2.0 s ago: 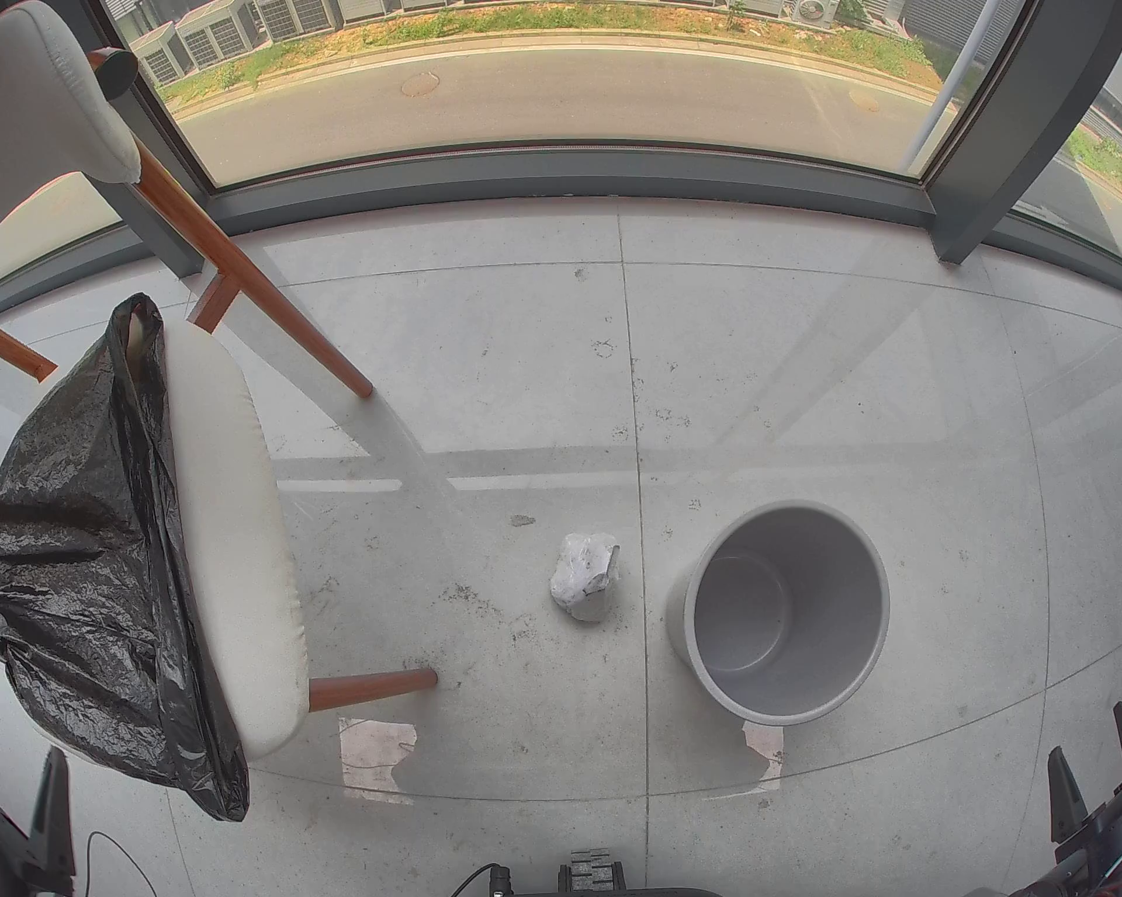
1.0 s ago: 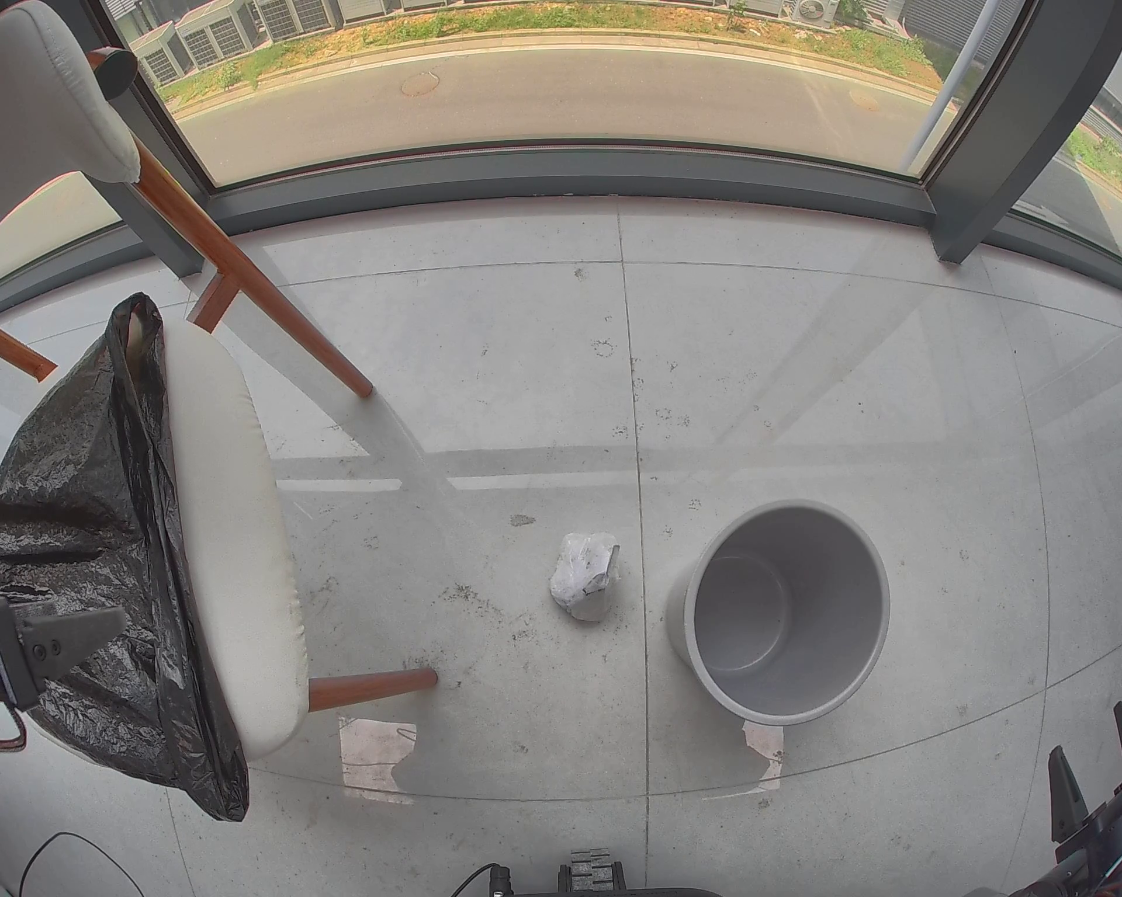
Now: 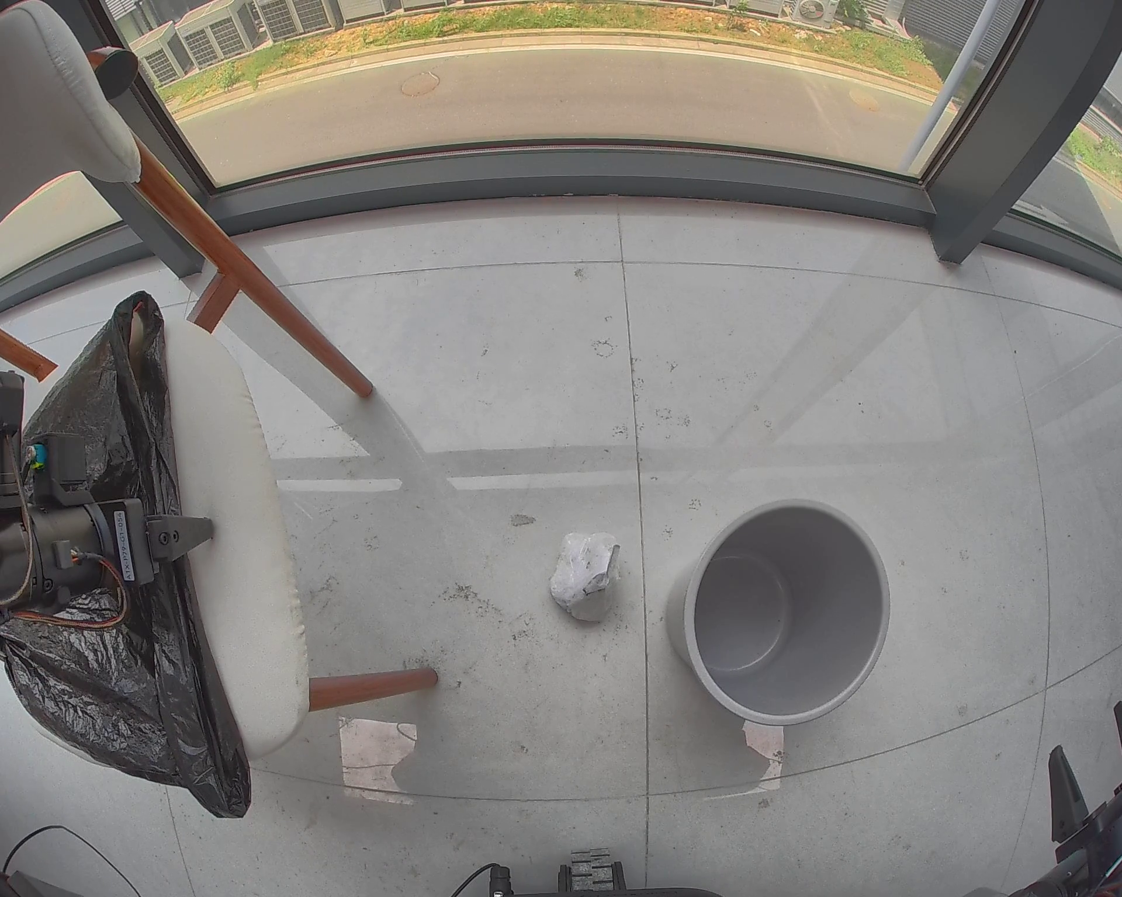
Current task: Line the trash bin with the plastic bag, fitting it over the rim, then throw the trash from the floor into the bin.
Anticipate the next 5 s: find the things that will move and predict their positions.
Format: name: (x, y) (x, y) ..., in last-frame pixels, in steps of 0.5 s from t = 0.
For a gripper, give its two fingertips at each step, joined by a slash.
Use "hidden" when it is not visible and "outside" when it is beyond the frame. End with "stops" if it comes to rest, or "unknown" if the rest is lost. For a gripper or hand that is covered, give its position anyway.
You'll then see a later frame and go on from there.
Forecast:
black plastic bag: (109, 575) (112, 578) (128, 595) (111, 607) (99, 595) (113, 565) (156, 552) (252, 580) (389, 631) (405, 645) (403, 644)
crumpled white paper: (586, 576) (586, 576) (586, 576) (586, 576) (586, 576) (563, 579) (506, 581) hidden hidden hidden hidden
robot's left gripper: (129, 534)/(210, 527) (165, 540)/(181, 539) (178, 562)/(185, 560) (164, 540)/(165, 534) (123, 588)/(115, 582) (96, 674)/(81, 673) (99, 748)/(81, 749) (170, 733)/(150, 735) (300, 693)/(287, 695) (348, 668)/(341, 668) (362, 652)/(358, 651)

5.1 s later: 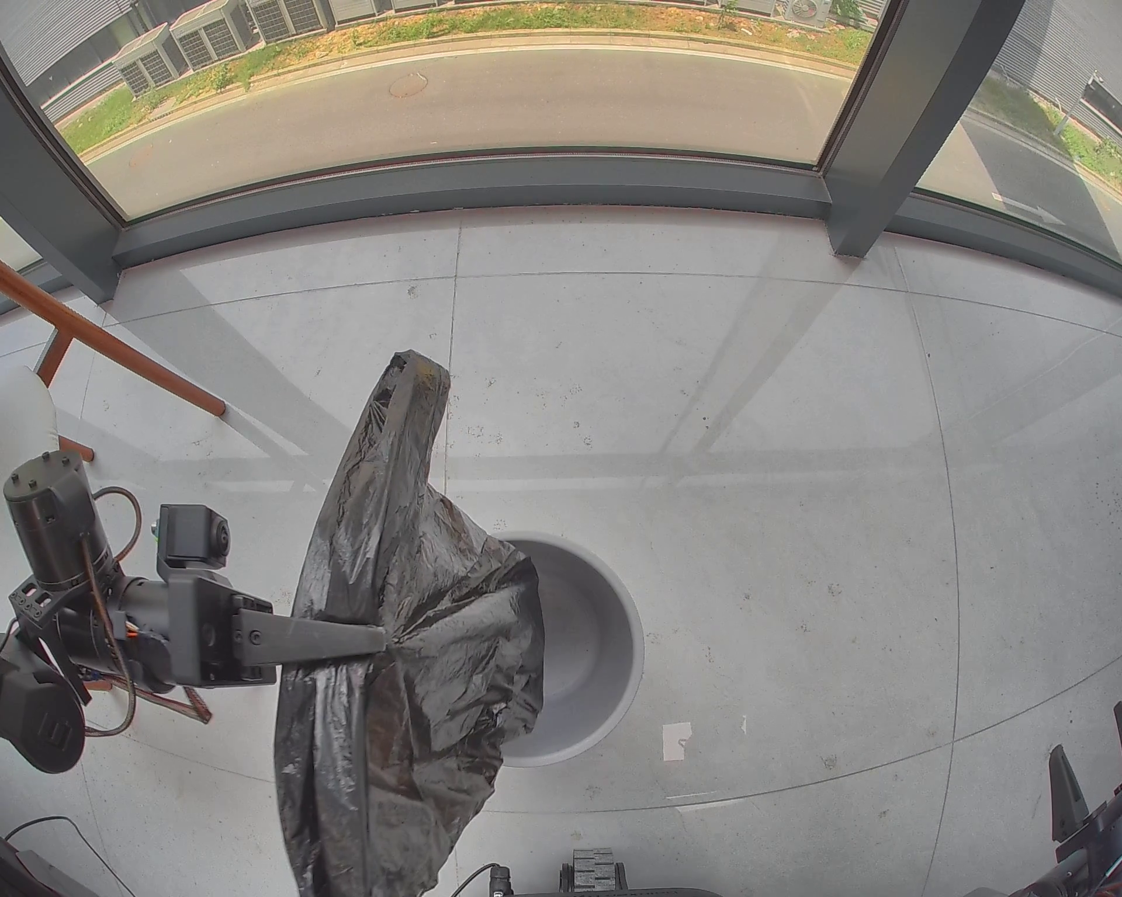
black plastic bag: (401, 643) (463, 639) (497, 638) (504, 646) (507, 655) (515, 652) (523, 655) (528, 653) (525, 652) (528, 655) (548, 661)
robot's left gripper: (380, 637)/(378, 636) (474, 658)/(477, 659) (510, 650)/(516, 652) (524, 744)/(531, 747) (521, 738)/(527, 744) (516, 740)/(522, 747) (521, 747)/(527, 753) (529, 736)/(535, 743) (528, 730)/(534, 737) (526, 726)/(533, 733) (555, 684)/(561, 689)
robot's right gripper: (1057, 748)/(1116, 709) (1056, 750)/(1115, 711) (1055, 751)/(1115, 710) (1074, 733)/outside (1067, 644)/(1091, 621) (862, 577)/(919, 604) (696, 524)/(783, 558) (600, 573)/(697, 594) (576, 569)/(672, 590) (586, 563)/(613, 569) (638, 561)/(642, 561)

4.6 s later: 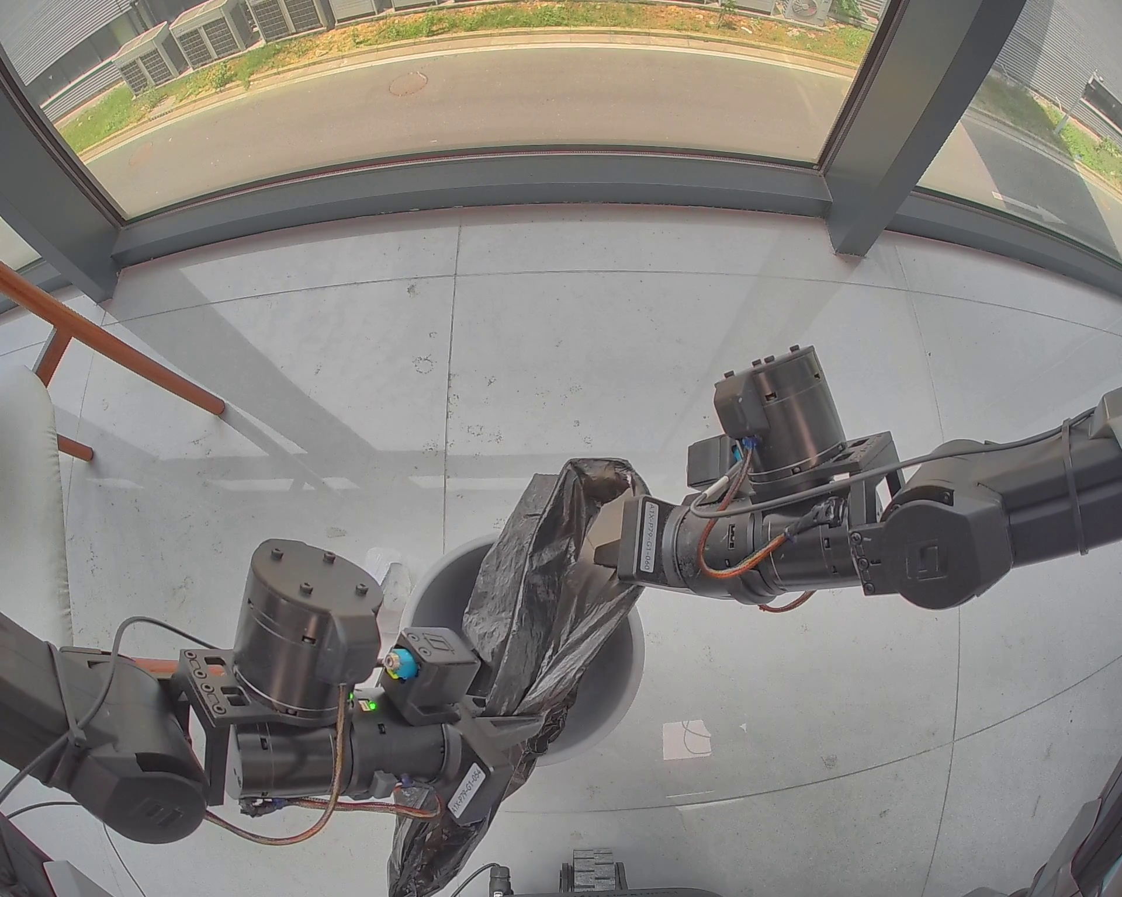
black plastic bag: (529, 655) (553, 663) (575, 670) (584, 674) (580, 676) (569, 670) (559, 649) (552, 620) (546, 610) stops
robot's left gripper: (531, 717)/(538, 723) (564, 675)/(570, 680) (582, 696)/(599, 711) (567, 661)/(649, 724) (588, 652)/(658, 702) (590, 644)/(594, 647) (529, 566)/(533, 568) (487, 477)/(492, 478) (466, 495)/(470, 496) (463, 496)/(467, 497) (434, 497)/(439, 498)
robot's right gripper: (598, 562)/(605, 564) (659, 570)/(663, 570) (688, 622)/(692, 622) (681, 626)/(684, 625) (675, 628)/(679, 627) (684, 625)/(687, 625) (663, 578)/(667, 577) (636, 525)/(664, 521) (642, 629)/(725, 610) (622, 606)/(645, 601) (663, 578)/(667, 578)

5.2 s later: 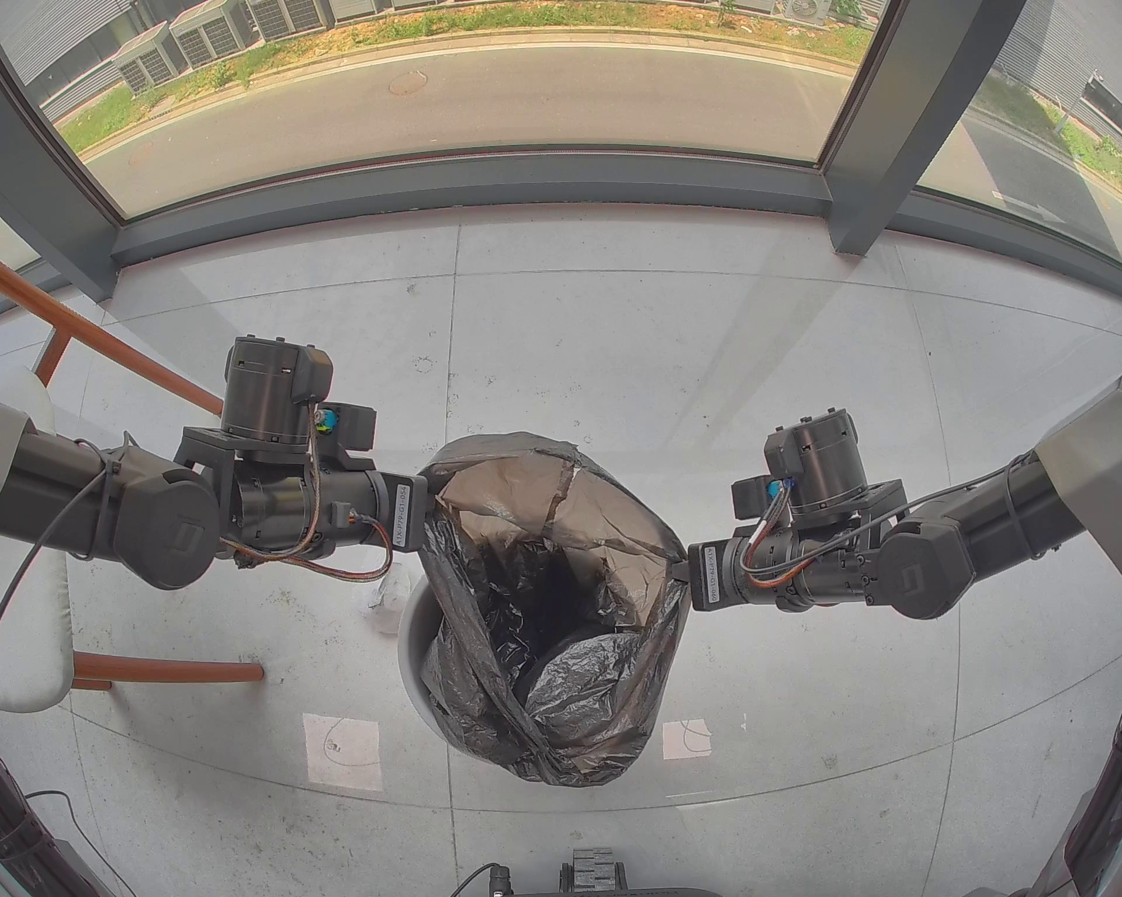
black plastic bag: (550, 604) (541, 614) (533, 622) (533, 622) (533, 622) (532, 621) (530, 618) (525, 623) (514, 640) (514, 656) (521, 659)
robot's left gripper: (427, 502)/(431, 502) (404, 505)/(408, 506) (367, 540)/(453, 555) (452, 601)/(555, 604) (460, 652)/(559, 662) (485, 622)/(580, 607) (523, 622)/(528, 621) (443, 647)/(448, 646) (407, 699)/(411, 698) (405, 749)/(410, 749) (355, 739)/(448, 730)
robot's right gripper: (676, 576)/(680, 575) (630, 581)/(711, 566) (629, 585)/(711, 569) (636, 587)/(719, 571) (630, 587)/(713, 570) (629, 590)/(712, 572) (624, 591)/(708, 573) (621, 594)/(705, 575) (617, 599)/(702, 580) stops

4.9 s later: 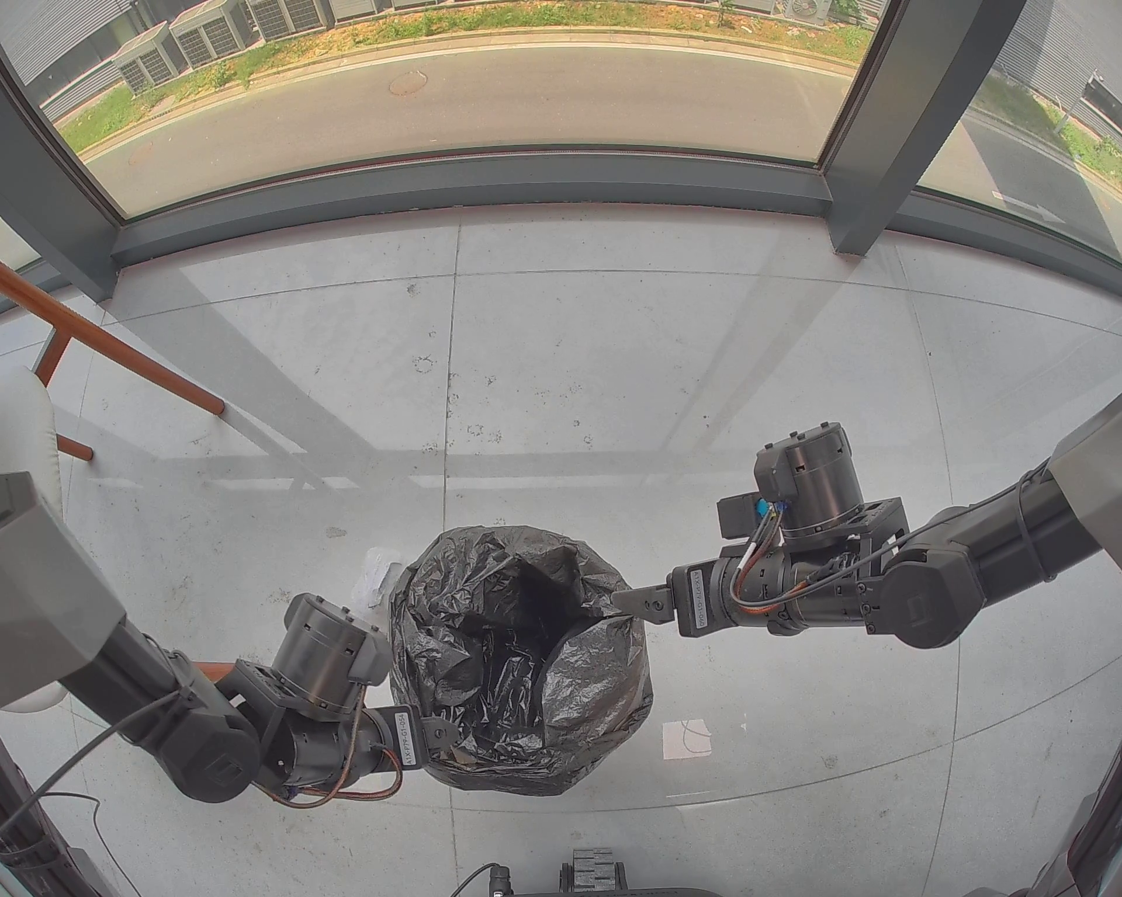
black plastic bag: (521, 659) (521, 659) (520, 660) (519, 660) (517, 664) (515, 666) (515, 666) (519, 664) (551, 668) (591, 675) (593, 676)
crumpled white paper: (382, 590) (382, 590) (382, 590) (382, 590) (382, 590) (382, 590) (382, 590) (384, 588) (407, 593) (435, 601) (435, 603)
robot's left gripper: (358, 745)/(451, 737) (367, 737)/(464, 730) (417, 791)/(514, 800) (411, 777)/(510, 777) (381, 783)/(475, 779) (356, 806)/(449, 805) (303, 759)/(386, 736) (232, 700)/(306, 693) (278, 677)/(354, 680) (333, 648)/(411, 653) (368, 611)/(443, 621)
robot's right gripper: (618, 603)/(703, 583) (619, 610)/(703, 589) (612, 615)/(697, 593) (614, 618)/(699, 596) (609, 626)/(694, 603) (609, 631)/(694, 607) (619, 626)/(704, 606) (625, 618)/(710, 601) (723, 547)/(801, 546) (816, 506)/(888, 516) (872, 436)/(940, 456)

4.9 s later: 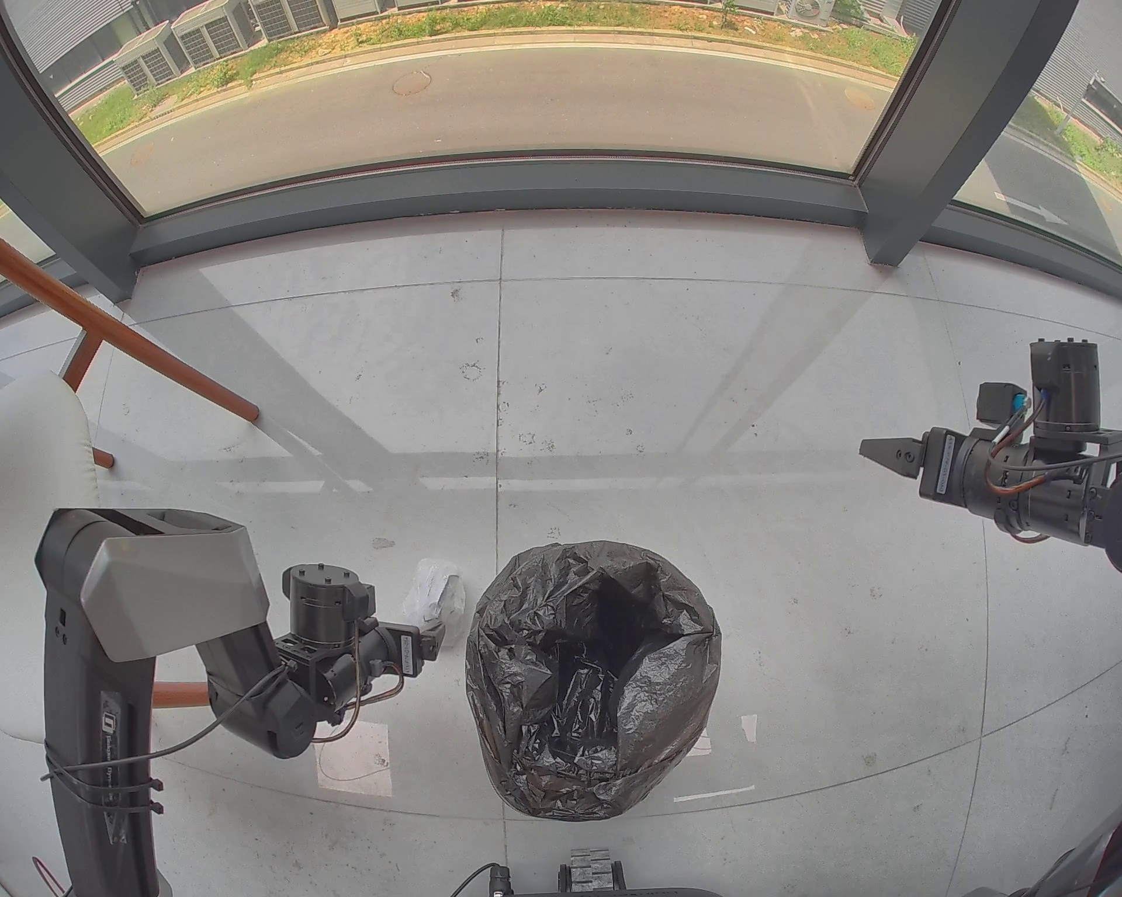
crumpled white paper: (435, 603) (435, 603) (426, 597) (405, 584) (388, 561) (417, 530) (529, 597) (571, 623) (596, 653) stops
robot's left gripper: (361, 620)/(437, 629) (388, 594)/(459, 603) (399, 588)/(467, 596) (425, 608)/(433, 609) (385, 551)/(394, 552) (429, 512)/(441, 515) (540, 595)/(553, 602) (513, 592)/(628, 655) (334, 517)/(444, 542) (62, 580)/(136, 562) (36, 754)/(93, 750)
robot's right gripper: (863, 453)/(932, 471) (905, 387)/(970, 413) (918, 369)/(982, 399) (920, 372)/(984, 401) (928, 387)/(992, 415) (941, 449)/(1002, 468) (937, 480)/(998, 493) (947, 491)/(1006, 503) (1012, 533)/(1063, 547) (1085, 617)/outside (1063, 729)/(1120, 696)

